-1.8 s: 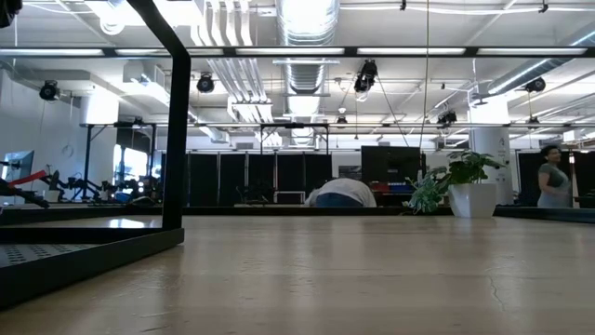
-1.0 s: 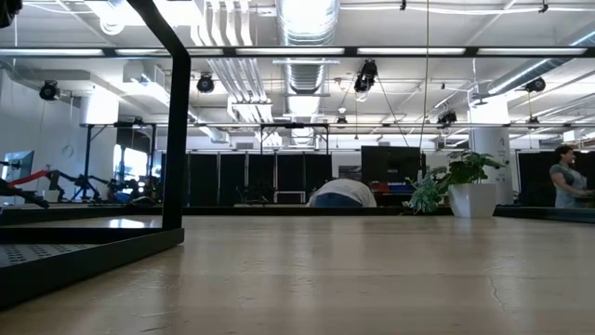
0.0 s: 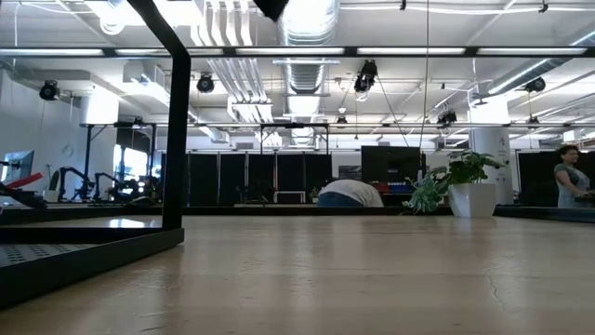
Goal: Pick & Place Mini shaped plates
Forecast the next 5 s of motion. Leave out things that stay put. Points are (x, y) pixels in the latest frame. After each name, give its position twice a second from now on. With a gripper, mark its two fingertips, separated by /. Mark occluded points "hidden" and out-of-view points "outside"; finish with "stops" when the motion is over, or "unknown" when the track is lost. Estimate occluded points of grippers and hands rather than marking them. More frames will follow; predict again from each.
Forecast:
dark square mini plate: (271, 0) (258, 0) (258, 0) (258, 0) (255, 0) (250, 0) (243, 1) hidden hidden hidden hidden

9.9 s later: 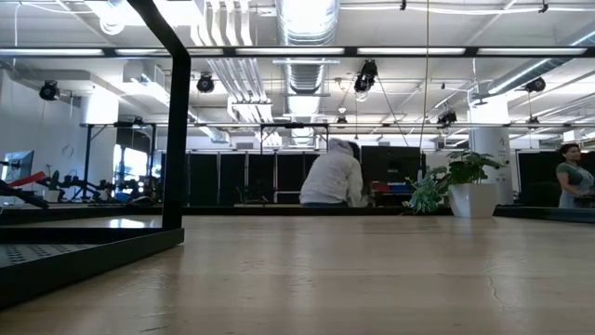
robot's left gripper: outside outside outside outside outside outside outside (93, 21)/(93, 21) (93, 53)/(92, 53) (101, 59)/(101, 59) (101, 60)/(101, 60)
robot's right gripper: outside outside outside outside outside outside outside (492, 6)/(492, 6) (487, 25)/(487, 25) stops

